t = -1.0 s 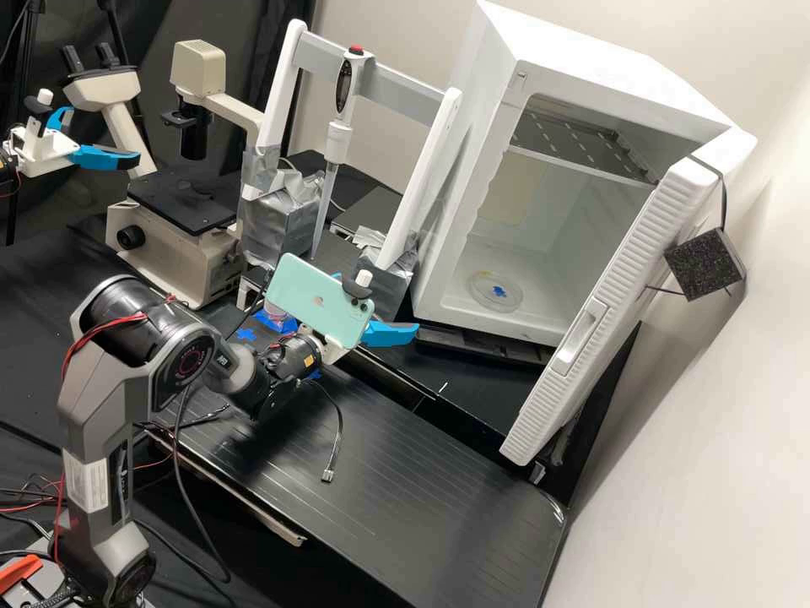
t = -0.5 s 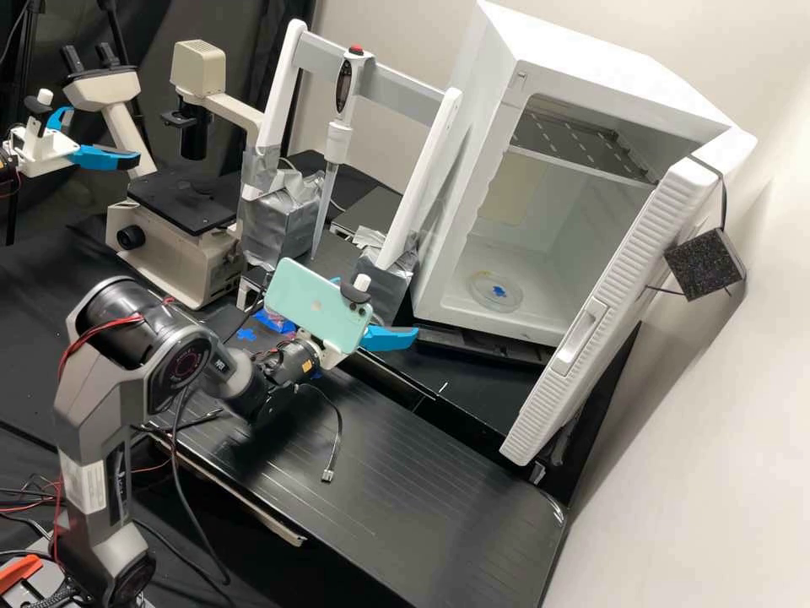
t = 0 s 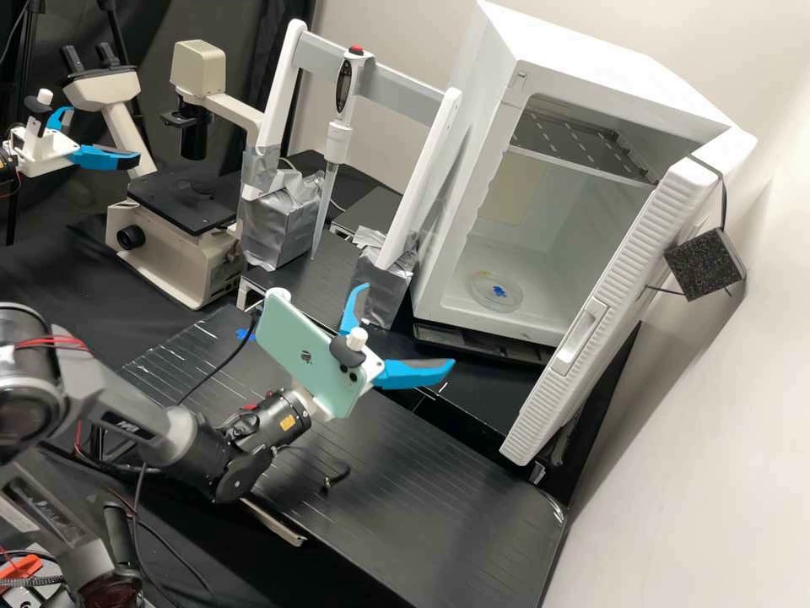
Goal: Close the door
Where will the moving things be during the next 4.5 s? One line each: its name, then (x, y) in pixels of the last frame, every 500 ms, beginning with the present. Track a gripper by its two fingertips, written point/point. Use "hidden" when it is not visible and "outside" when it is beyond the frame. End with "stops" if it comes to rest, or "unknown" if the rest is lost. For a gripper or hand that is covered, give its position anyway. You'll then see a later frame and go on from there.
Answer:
white incubator door: (634, 289) (634, 289) (634, 289) (633, 289) (617, 272) (597, 253) (582, 241) (574, 233) (571, 229) (570, 227)
robot's right gripper: (449, 376)/(351, 286) (526, 474)/(449, 340) (562, 456)/(478, 348) (562, 442)/(477, 344) (530, 418)/(444, 320) (475, 355)/(377, 279) (468, 332)/(366, 260) (455, 289)/(344, 227) (453, 285)/(342, 224) unknown

